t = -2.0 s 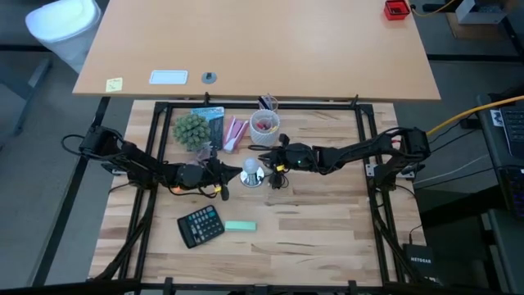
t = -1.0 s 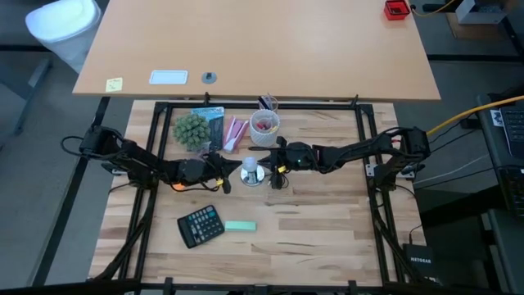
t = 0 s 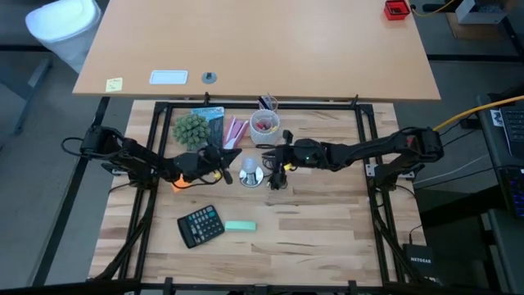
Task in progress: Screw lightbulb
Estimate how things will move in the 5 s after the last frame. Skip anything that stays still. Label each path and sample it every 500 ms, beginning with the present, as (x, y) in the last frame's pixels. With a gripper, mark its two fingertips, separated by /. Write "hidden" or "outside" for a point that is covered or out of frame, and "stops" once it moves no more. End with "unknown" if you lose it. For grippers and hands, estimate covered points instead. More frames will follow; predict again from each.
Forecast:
robot's left gripper: (242, 150)/(242, 150) (246, 173)/(246, 173) (244, 170)/(244, 171) (242, 164)/(242, 164) (241, 157)/(241, 157) (242, 159)/(242, 159) (244, 171)/(244, 171) (241, 163)/(242, 163) (240, 156)/(240, 156) (242, 160)/(242, 160) (243, 173)/(243, 173)
robot's right gripper: (262, 157)/(262, 155) (258, 153)/(258, 151) (255, 159)/(256, 158) (255, 164)/(256, 162) (254, 171)/(254, 169) (257, 152)/(258, 150) (256, 157)/(256, 155) (255, 164)/(255, 162) (254, 169)/(254, 168) (256, 154)/(257, 152) (256, 155)/(257, 153)

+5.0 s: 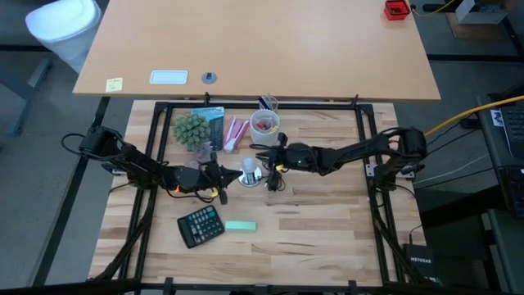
robot's left gripper: (243, 173)/(243, 173) (242, 165)/(242, 165) (241, 159)/(241, 159) (240, 158)/(240, 158) (242, 160)/(242, 160) (242, 174)/(242, 174) (241, 170)/(241, 170) (239, 165)/(240, 165) (241, 171)/(241, 171) (241, 165)/(241, 165) (240, 161)/(240, 161)
robot's right gripper: (256, 155)/(257, 153) (255, 160)/(256, 158) (254, 166)/(255, 165) (254, 172)/(254, 170) (257, 158)/(258, 156) (255, 158)/(255, 156) (252, 166)/(253, 164) (251, 175)/(251, 173) (254, 154)/(255, 152) (253, 154)/(254, 153) (252, 162)/(253, 160)

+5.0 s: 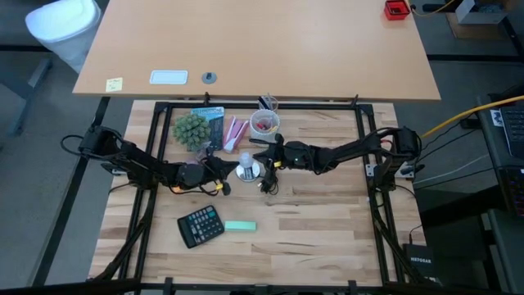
bundled black power cord: (269, 184) (269, 184) (269, 184) (269, 184) (269, 184) (269, 184) (269, 184) (269, 184) (268, 184) (258, 189) (258, 189)
robot's right gripper: (252, 161)/(253, 159) (251, 176)/(251, 174) (254, 156)/(255, 154) (254, 152)/(254, 151) (253, 158)/(253, 156) (252, 171)/(252, 170) (252, 160)/(252, 158) (254, 150)/(255, 148) (253, 157)/(253, 155) (252, 168)/(252, 166) (254, 183)/(254, 181)

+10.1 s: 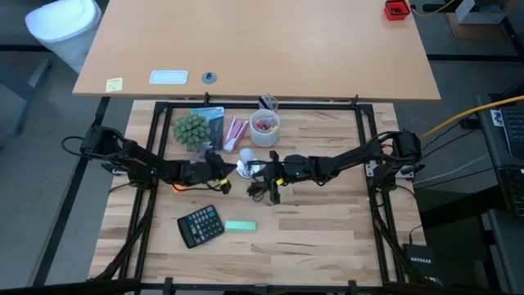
robot's left gripper: (237, 166)/(237, 166) (238, 164)/(238, 164) (234, 148)/(234, 148) (239, 149)/(239, 149) (240, 155)/(240, 155) (242, 166)/(242, 166) (242, 170)/(242, 170) (241, 153)/(241, 153) (239, 150)/(239, 150) (241, 163)/(242, 163) (243, 164)/(243, 164)
robot's right gripper: (252, 183)/(252, 176) (252, 178)/(252, 178) (253, 162)/(253, 162) (253, 164)/(253, 163) (253, 159)/(253, 159) (256, 154)/(256, 154) (256, 154)/(256, 153) (256, 165)/(256, 164) (252, 164)/(252, 163) (255, 155)/(255, 155) (257, 152)/(257, 151)

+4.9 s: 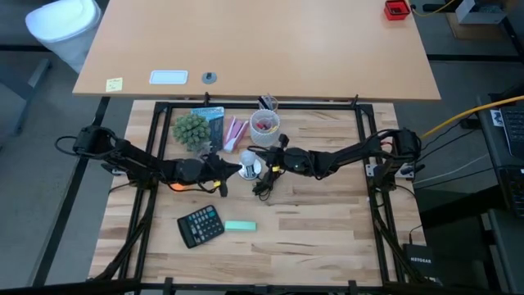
robot's left gripper: (242, 167)/(242, 167) (240, 149)/(240, 149) (240, 148)/(240, 148) (241, 157)/(241, 157) (242, 164)/(242, 164) (242, 154)/(242, 155) (238, 147)/(239, 147) (240, 154)/(240, 154) (241, 167)/(241, 167) (242, 166)/(242, 166) (240, 152)/(240, 152)
robot's right gripper: (256, 154)/(256, 153) (254, 162)/(255, 162) (251, 168)/(252, 167) (254, 158)/(254, 158) (255, 150)/(256, 150) (256, 153)/(256, 153) (253, 167)/(253, 166) (253, 158)/(253, 158) (254, 152)/(254, 152) (255, 150)/(255, 150) (254, 171)/(254, 170)

